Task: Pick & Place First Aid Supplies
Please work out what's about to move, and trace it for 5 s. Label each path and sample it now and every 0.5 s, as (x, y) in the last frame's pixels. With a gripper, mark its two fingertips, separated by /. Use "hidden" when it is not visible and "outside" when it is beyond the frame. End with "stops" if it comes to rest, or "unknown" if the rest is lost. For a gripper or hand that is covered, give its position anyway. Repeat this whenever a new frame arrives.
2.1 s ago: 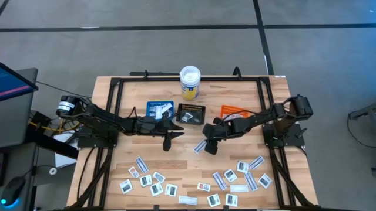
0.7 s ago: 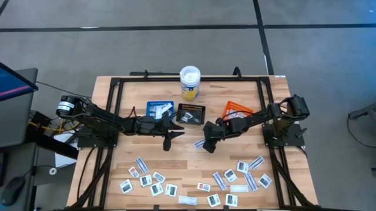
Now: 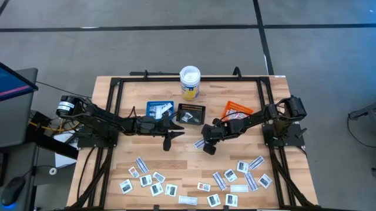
long bandage packet: (201, 142) (201, 141) (198, 129) (195, 125) (194, 124) stops
robot's left gripper: (185, 129)/(185, 132) (185, 128)/(185, 132) (187, 127)/(188, 131) (192, 125)/(192, 129) stops
robot's right gripper: (206, 140)/(207, 139) (202, 134)/(202, 134) (198, 127)/(198, 127) (194, 125)/(194, 125) (193, 127)/(193, 127) (191, 127)/(191, 127) (192, 130)/(192, 127) (188, 132)/(189, 125) (188, 128)/(188, 127) (189, 126)/(189, 126) (193, 126)/(193, 125)

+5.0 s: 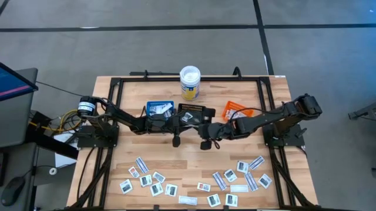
long bandage packet: (192, 122) (191, 121) (167, 107) (163, 109) (158, 110) stops
long bandage packet: (142, 165) (142, 165) (142, 165) (142, 165) (142, 165) (142, 165) hidden hidden hidden (144, 163) (152, 146)
robot's left gripper: (192, 127)/(192, 127) (192, 127)/(192, 127) (171, 110)/(171, 110) (158, 106)/(160, 108) (176, 112)/(178, 115) (182, 130)/(182, 133) (189, 141)/(189, 145) (168, 165)/(169, 168) (142, 165)/(143, 167) (140, 157)/(142, 160) (152, 142)/(152, 143)
robot's right gripper: (193, 126)/(193, 125) (200, 128)/(200, 125) (203, 128)/(203, 126) (202, 128)/(202, 126) (201, 129)/(201, 126) (200, 131)/(200, 128) (201, 126)/(201, 124) (206, 129)/(206, 126) stops

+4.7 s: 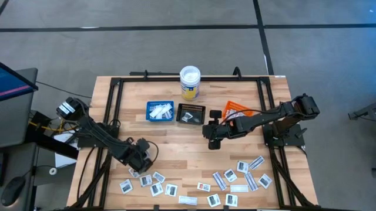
long bandage packet: (144, 163) (157, 134) (158, 122) (159, 110) stops
long bandage packet: (256, 162) (256, 162) (256, 162) (256, 162) (256, 162) (256, 162) (256, 162) hidden hidden hidden (205, 126)
square white wipe packet: (243, 167) (243, 167) (243, 167) (243, 167) (243, 167) (243, 167) (243, 167) (242, 167) (239, 168) (232, 168) (227, 168)
robot's left gripper: (143, 152)/(144, 153) (160, 132)/(160, 132) (155, 109)/(157, 110) (178, 110)/(180, 112) (183, 118)/(185, 121) (183, 118)/(185, 121) (183, 119)/(185, 121) (183, 119)/(185, 121) (183, 119)/(185, 121) (183, 119)/(185, 121) (185, 121)/(187, 124)
robot's right gripper: (205, 130)/(205, 127) (204, 130)/(205, 127) (204, 130)/(204, 127) (203, 130)/(204, 127) (214, 150)/(213, 148) (237, 153)/(236, 150) (257, 161)/(257, 159) (254, 163)/(254, 160) (251, 161)/(251, 160) (234, 156)/(234, 156) (200, 124)/(200, 124)

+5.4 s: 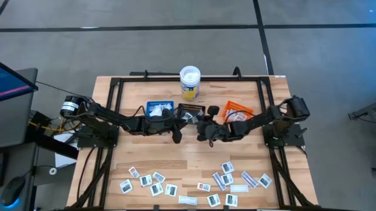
robot's left gripper: (186, 120)/(188, 123) (188, 119)/(190, 122) (189, 120)/(190, 122) (188, 116)/(190, 120) (188, 113)/(191, 119) (188, 111)/(191, 116) (190, 117)/(190, 117) (190, 119)/(190, 119) (190, 125)/(190, 125) stops
robot's right gripper: (197, 116)/(197, 116) (193, 116)/(193, 116) (194, 113)/(194, 113) (194, 113)/(194, 113) (193, 113)/(193, 113) (192, 116)/(192, 116) (192, 117)/(192, 117) (193, 120)/(194, 117) (190, 129)/(191, 124) (191, 124)/(192, 123) (195, 122)/(195, 122)

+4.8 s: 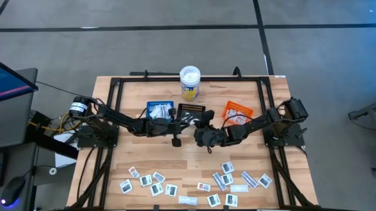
long bandage packet: (192, 121) (193, 122) (192, 121) (190, 120) (189, 120) (182, 115) (170, 107) (166, 109) stops
robot's left gripper: (190, 125)/(190, 125) (190, 125)/(190, 125) (190, 125)/(190, 125) (190, 125)/(190, 125) (190, 125)/(190, 125) (186, 117)/(186, 117) (168, 110)/(168, 110) (155, 112)/(156, 113) (167, 110)/(169, 113) (171, 114)/(172, 117) (171, 114)/(172, 117)
robot's right gripper: (194, 121)/(194, 121) (195, 122)/(195, 122) (193, 124)/(194, 122) (190, 123)/(191, 123) (191, 126)/(191, 125) (195, 120)/(196, 117) (196, 119)/(196, 117) (196, 119)/(197, 117) (195, 126)/(195, 124) (210, 130)/(210, 128) (234, 155)/(234, 153)

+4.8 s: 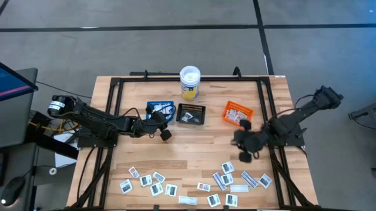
square white wipe packet: (227, 168) (227, 168) (227, 168) (227, 167) (225, 164) (221, 159) stops
robot's left gripper: (171, 114)/(172, 117) (171, 115)/(173, 118) (172, 117)/(173, 120) (172, 117)/(173, 120) (172, 117)/(173, 120) (175, 121)/(176, 124) stops
robot's right gripper: (231, 144)/(231, 142) (232, 162)/(230, 158) (231, 170)/(227, 163) (230, 169)/(227, 163) (227, 164)/(226, 160) (221, 152)/(220, 149) (224, 156)/(224, 152) (224, 159)/(225, 156) (223, 155)/(223, 154) (221, 152)/(221, 152) (218, 155)/(217, 152)

